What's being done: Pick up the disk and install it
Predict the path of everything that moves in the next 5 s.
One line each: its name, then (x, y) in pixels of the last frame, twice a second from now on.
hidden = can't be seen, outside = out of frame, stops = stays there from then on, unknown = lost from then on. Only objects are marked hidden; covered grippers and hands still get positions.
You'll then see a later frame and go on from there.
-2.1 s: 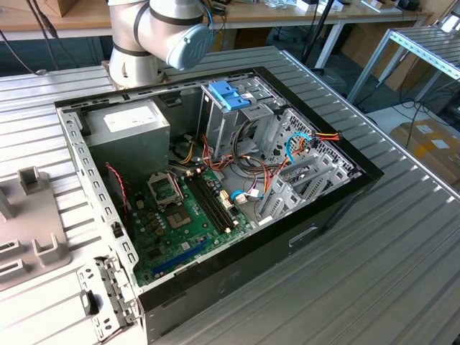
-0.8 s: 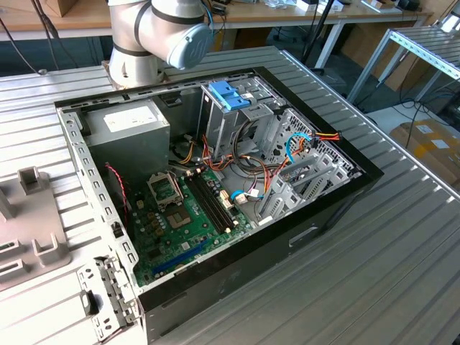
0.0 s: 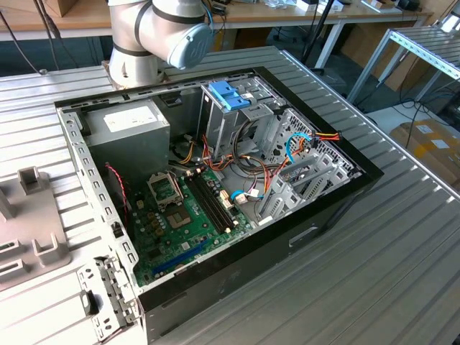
hard disk in blue caddy: hidden hidden hidden hidden hidden hidden (1, 88) (3, 83) (4, 78) (5, 73) (7, 68)

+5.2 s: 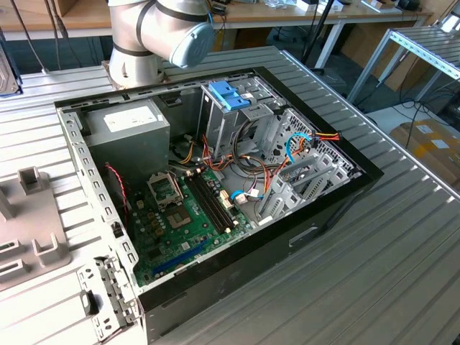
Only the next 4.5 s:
hard disk in blue caddy: (7, 66) (9, 61) (10, 56) (11, 52) (12, 50) (13, 48) (14, 47) (16, 46) stops

